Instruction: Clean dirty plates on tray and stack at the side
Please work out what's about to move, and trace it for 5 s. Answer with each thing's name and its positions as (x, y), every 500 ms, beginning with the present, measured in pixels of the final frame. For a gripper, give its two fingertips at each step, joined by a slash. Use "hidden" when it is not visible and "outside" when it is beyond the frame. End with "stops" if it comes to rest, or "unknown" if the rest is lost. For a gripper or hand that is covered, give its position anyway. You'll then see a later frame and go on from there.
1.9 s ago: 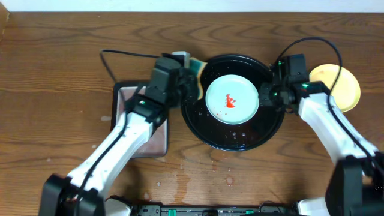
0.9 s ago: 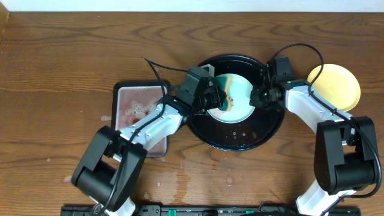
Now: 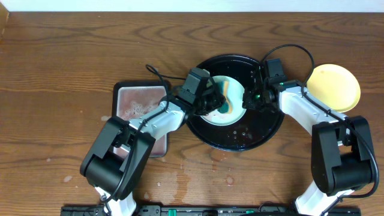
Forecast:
green and yellow sponge: (221, 97) (219, 98) (211, 102) (211, 103) (212, 104) (210, 98) (217, 101) (217, 104) (226, 101) (217, 98) (210, 97)
robot's left gripper: (229, 97)/(230, 96) (226, 96)/(227, 95) (216, 102)/(217, 101) (213, 100)/(214, 100) (218, 104)/(220, 104) (215, 92)/(217, 93) (220, 99)/(221, 99) (222, 105)/(223, 105) (231, 100)/(232, 100) (222, 90)/(224, 91) (209, 94)/(210, 94)

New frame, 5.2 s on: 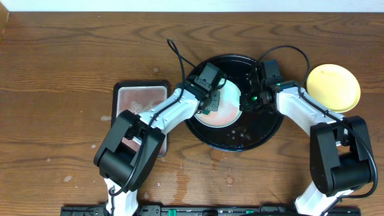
green and yellow sponge: (211, 98) (220, 94) (210, 88) (207, 94) (202, 93) (187, 84) (147, 95) (140, 116) (141, 124) stops
robot's left gripper: (214, 97)/(215, 98) (227, 91)/(228, 91) (214, 84)/(216, 84) (206, 95)/(207, 95) (212, 97)/(214, 97) (195, 73)/(197, 74) (140, 86)/(141, 86) (141, 113)/(142, 113) (138, 113)/(149, 110) (127, 97)/(149, 91) (121, 98)/(145, 92)
robot's right gripper: (242, 105)/(242, 105) (242, 105)/(242, 105) (242, 106)/(242, 106) (242, 106)/(242, 106) (242, 106)/(242, 106) (242, 106)/(242, 106) (242, 107)/(242, 107) (242, 107)/(242, 107) (242, 107)/(242, 107) (254, 92)/(254, 92) (247, 98)/(257, 99)

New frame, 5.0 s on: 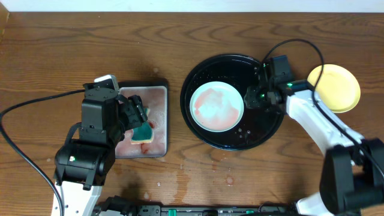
pale green plate: (217, 106) (217, 106) (216, 107) (243, 86) (252, 81) (253, 70) (251, 67) (248, 70) (247, 72) (246, 73) (251, 73)
robot's right gripper: (247, 98)/(257, 99) (238, 105)/(244, 106) (241, 107)/(241, 107) (273, 79)/(273, 79) (277, 77)/(277, 77) (273, 68)/(273, 68) (268, 64)/(268, 64) (261, 66)/(261, 66) (260, 67)/(260, 67) (258, 68)/(258, 68) (258, 71)/(258, 71)

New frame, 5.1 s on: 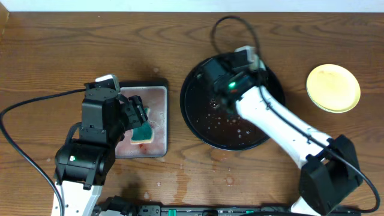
pale green plate: (252, 73) (290, 79) (329, 84) (349, 87) (341, 87) (334, 87) stops
robot's left gripper: (121, 98)/(145, 93) (121, 98)/(145, 93) (121, 98)/(145, 93) (121, 98)/(145, 93) (121, 98)/(145, 93) (121, 99)/(145, 95) (119, 103)/(144, 99) (117, 108)/(143, 105) (115, 118)/(144, 114) (102, 160)/(132, 165) (104, 159)/(133, 164)
robot's right gripper: (265, 74)/(265, 74) (286, 76)/(286, 76) (353, 90)/(353, 90) (372, 101)/(372, 101) (362, 98)/(366, 103) (354, 83)/(365, 98) (290, 90)/(308, 98) (277, 106)/(296, 113) (287, 113)/(309, 122) (288, 150)/(318, 155) (284, 172)/(311, 183)

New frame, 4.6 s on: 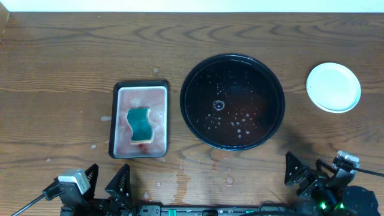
robot's left gripper: (103, 159)/(132, 164) (102, 160)/(132, 164) (112, 123)/(141, 125) (124, 119)/(152, 128) (107, 121)/(136, 122) stops
robot's right gripper: (288, 153)/(316, 160) (284, 172)/(311, 183) (284, 172)/(310, 183) (284, 172)/(310, 183) (284, 172)/(310, 183) (284, 172)/(310, 183) (284, 172)/(310, 183) (280, 163)/(308, 166) (265, 145)/(296, 137) stops

